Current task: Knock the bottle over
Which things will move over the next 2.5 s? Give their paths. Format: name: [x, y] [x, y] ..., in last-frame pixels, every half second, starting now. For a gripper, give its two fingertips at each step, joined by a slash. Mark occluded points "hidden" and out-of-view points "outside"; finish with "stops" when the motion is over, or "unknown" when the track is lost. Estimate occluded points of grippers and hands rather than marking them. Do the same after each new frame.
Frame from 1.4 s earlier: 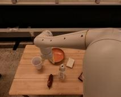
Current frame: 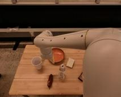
clear plastic bottle with white label: [62, 73] [62, 73] [63, 73] [67, 75] [70, 85] [66, 92]
robot's right gripper: [42, 64]/[54, 62] [42, 64]/[54, 62] [44, 64]/[55, 63] [53, 67]/[64, 67] [62, 67]/[74, 68] [61, 66]/[73, 68]

